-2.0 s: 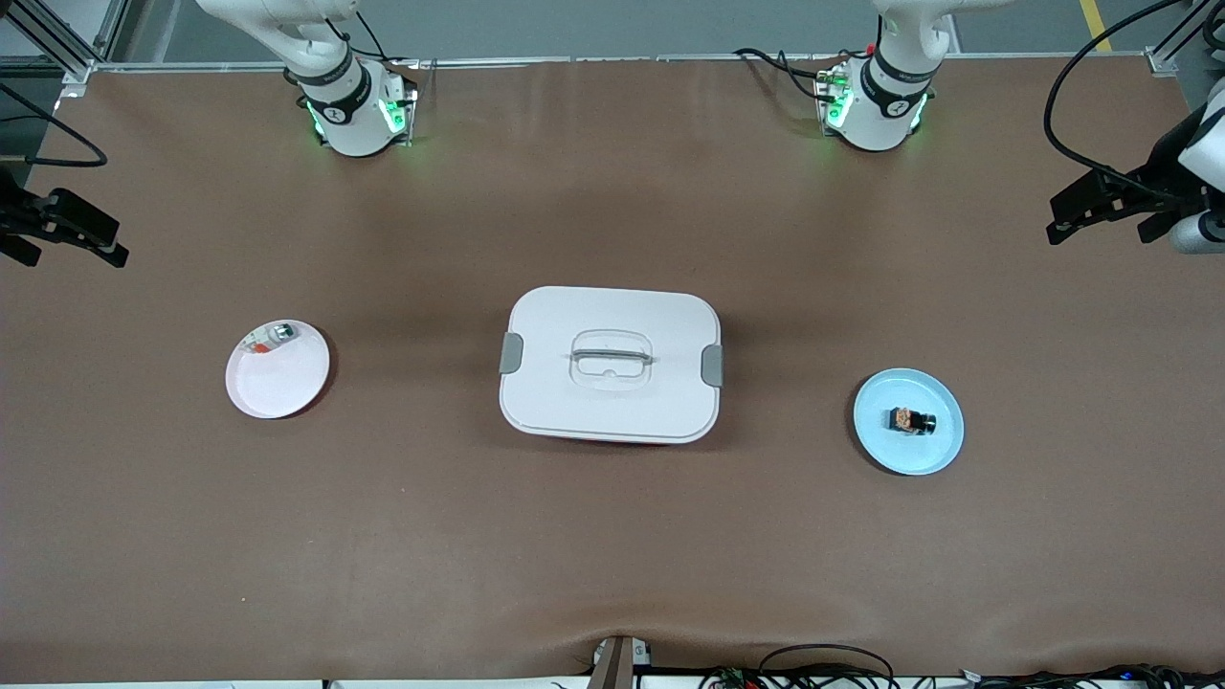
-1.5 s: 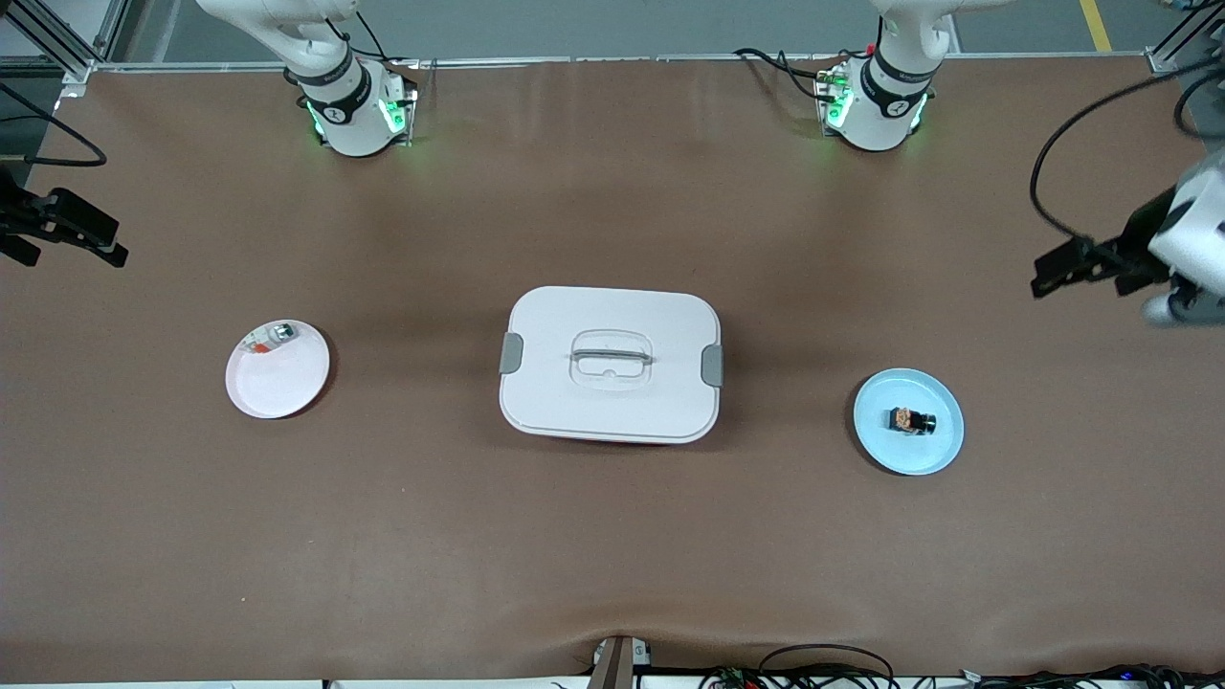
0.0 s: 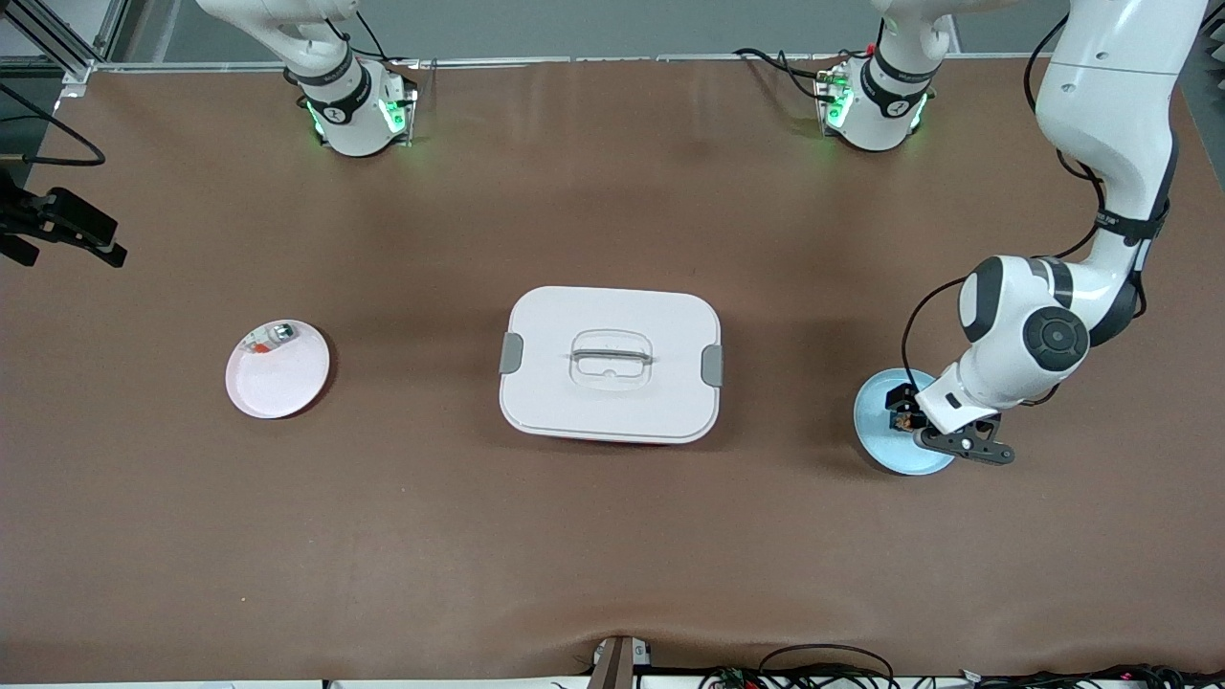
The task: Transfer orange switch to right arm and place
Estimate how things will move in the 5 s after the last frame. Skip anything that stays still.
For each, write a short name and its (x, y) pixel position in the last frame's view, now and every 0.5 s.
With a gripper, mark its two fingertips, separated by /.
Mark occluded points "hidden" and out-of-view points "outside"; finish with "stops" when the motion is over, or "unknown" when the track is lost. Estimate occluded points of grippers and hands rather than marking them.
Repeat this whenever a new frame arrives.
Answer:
black and orange switch: (913, 421) (913, 421) (913, 421) (913, 421) (924, 420) (920, 410) (865, 387) (773, 362) (669, 341) (588, 321) (566, 316)
robot's left gripper: (896, 415)/(951, 428) (892, 417)/(945, 431) (887, 418)/(937, 431) (891, 415)/(933, 426) (903, 418)/(943, 427) (912, 408)/(956, 411) (858, 389)/(901, 382) (745, 367)/(781, 343) (637, 339)/(662, 303) (574, 327)/(594, 288) (554, 324)/(571, 284)
robot's right gripper: (39, 259)/(120, 260) (39, 259)/(120, 260) (39, 259)/(120, 260) (38, 259)/(119, 260) (38, 259)/(119, 260) (48, 257)/(129, 257) (120, 230)/(200, 221) (228, 194)/(305, 187) (356, 181)/(425, 175) (421, 196)/(471, 188) (442, 220)/(482, 205)

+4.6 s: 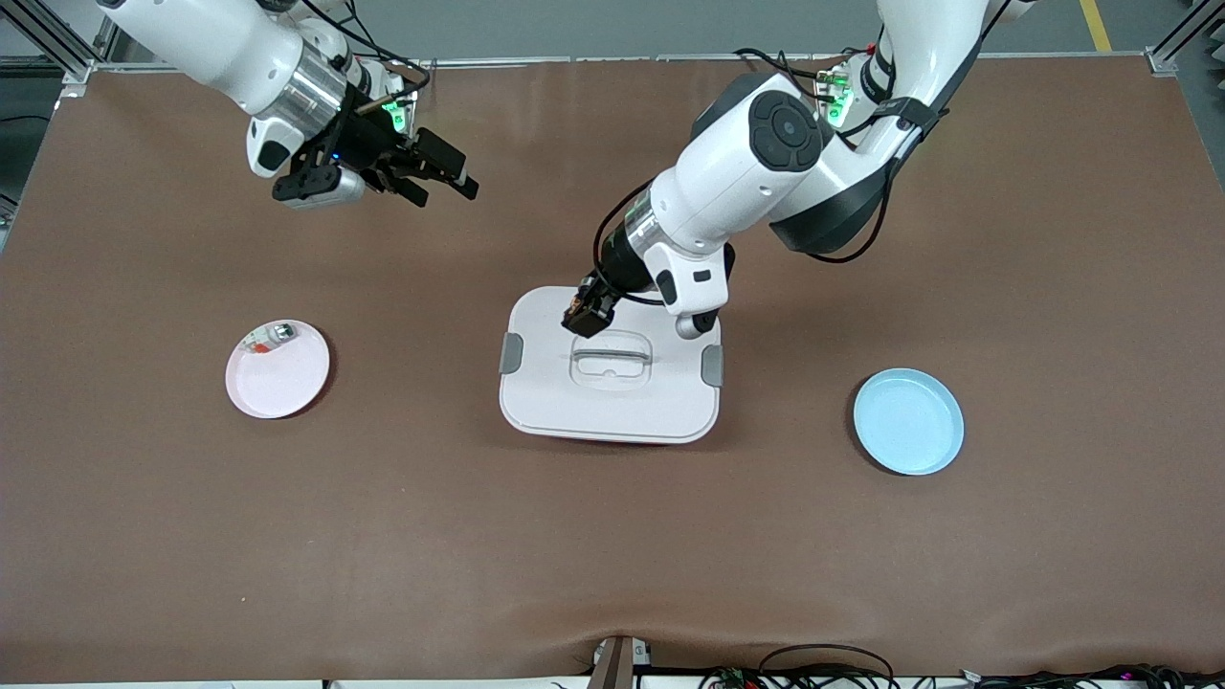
robot's right gripper: (428, 201)/(475, 193) (448, 225)/(489, 210) (492, 257)/(537, 242) (510, 274)/(551, 262) (525, 290)/(564, 280) (536, 302)/(576, 295) (544, 312)/(584, 304) (558, 318)/(585, 313) stops

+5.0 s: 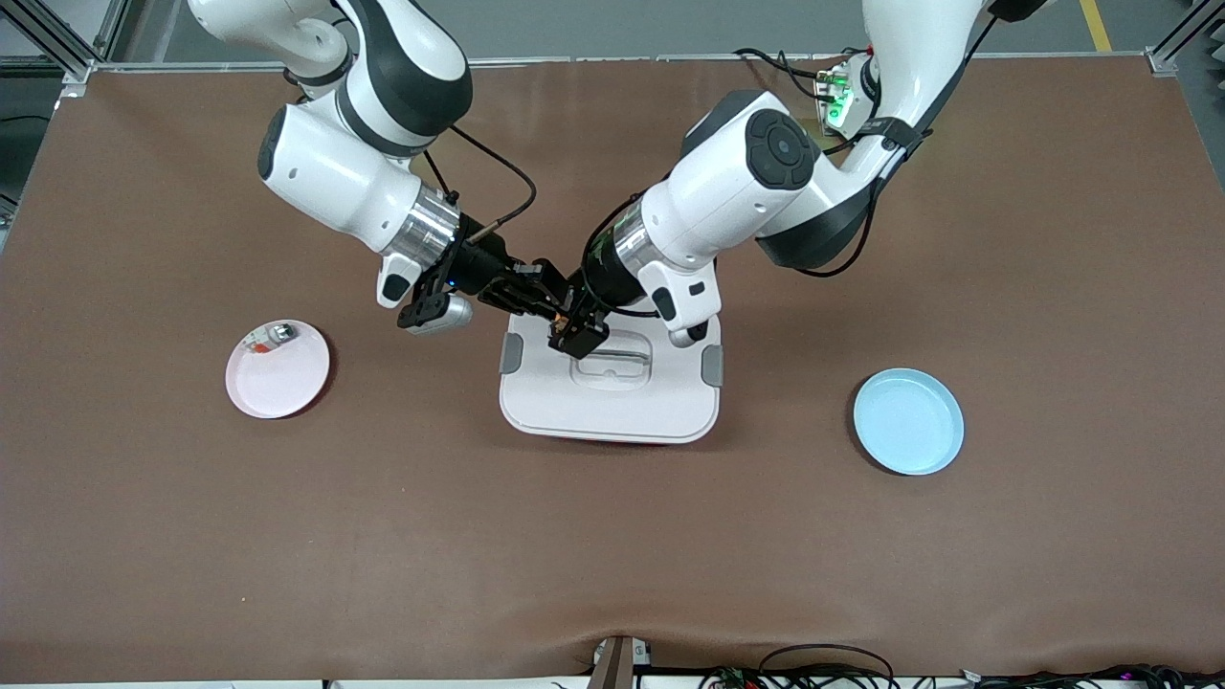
black and orange switch: (565, 325) (545, 311) (526, 297) (457, 292) (376, 290) (317, 312) (265, 343) (251, 364) (264, 377) (268, 376) (277, 372)
robot's left gripper: (554, 346)/(569, 287) (561, 350)/(576, 291) (618, 377)/(626, 314) (672, 390)/(692, 332) (755, 401)/(794, 352) (854, 414)/(906, 373) (883, 421)/(938, 382) (894, 418)/(957, 389) (978, 391)/(1049, 364) (1019, 308)/(1104, 287) (1084, 256)/(1179, 244)
robot's right gripper: (567, 320)/(583, 317) (561, 316)/(577, 312) (529, 289)/(548, 283) (455, 279)/(477, 269) (366, 282)/(387, 267) (261, 314)/(278, 294) (211, 358)/(224, 338) (245, 382)/(254, 363) (250, 388)/(258, 369) (257, 386)/(265, 368) (264, 381)/(271, 363)

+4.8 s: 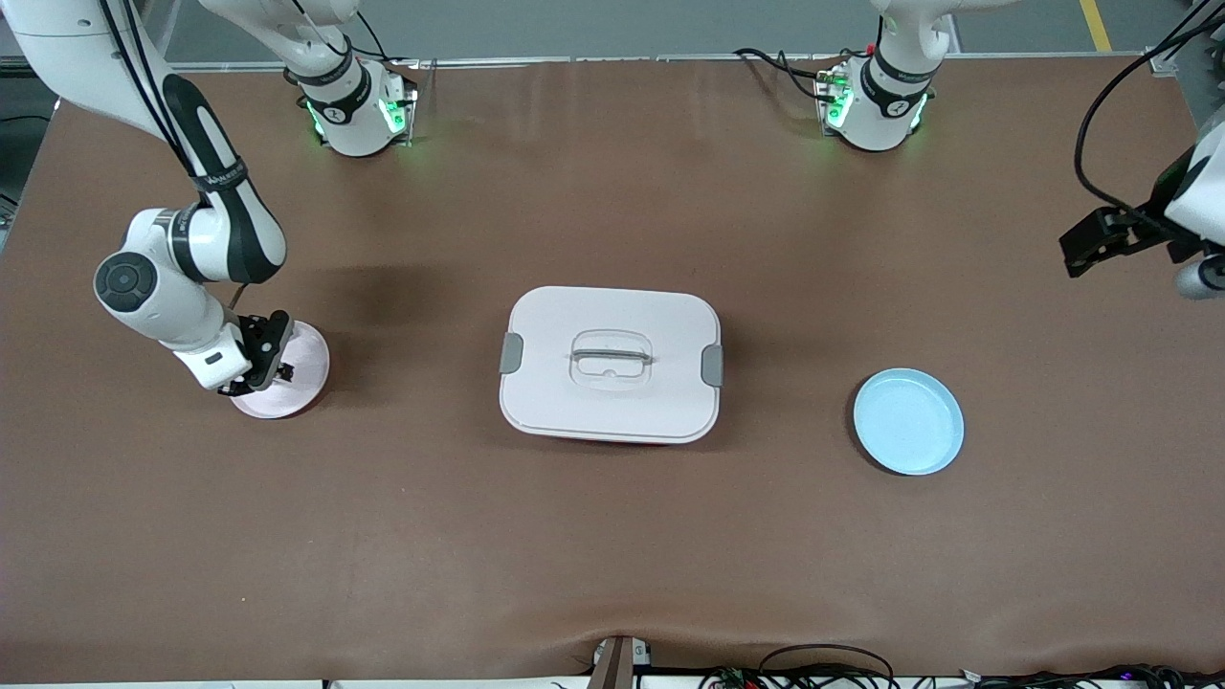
robot's left gripper: (1071, 271)/(1165, 257) (1077, 243)/(1172, 232) (1068, 236)/(1159, 227) (1062, 233)/(1152, 226) stops
robot's right gripper: (263, 382)/(270, 364) (268, 382)/(275, 365) (273, 384)/(280, 366) (272, 385)/(280, 365) (263, 398)/(282, 352) (251, 406)/(272, 360) (237, 377)/(269, 331) (215, 339)/(262, 301) (148, 328)/(214, 296) (48, 310)/(135, 289) outside/(81, 292)

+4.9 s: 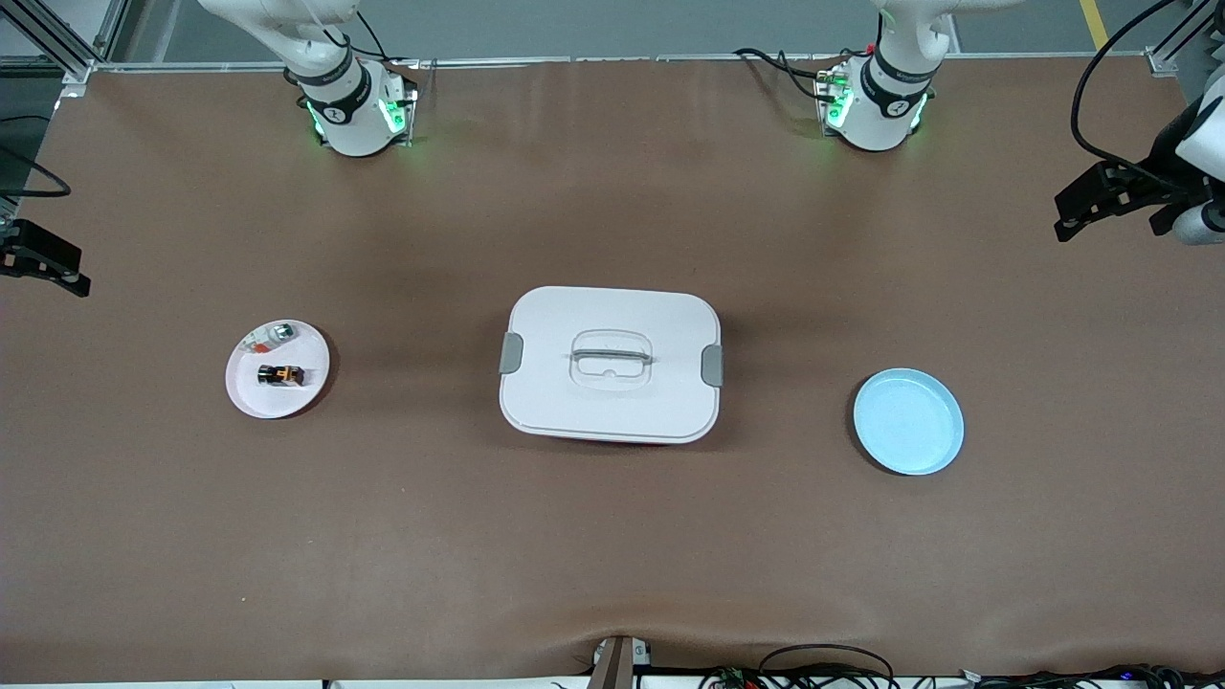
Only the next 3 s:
robot's right gripper: outside/(84, 290) (6, 300)/(91, 305) (40, 308)/(123, 311) (32, 306)/(114, 310) (25, 304)/(104, 310) (59, 305)/(132, 309) (79, 303)/(155, 304)

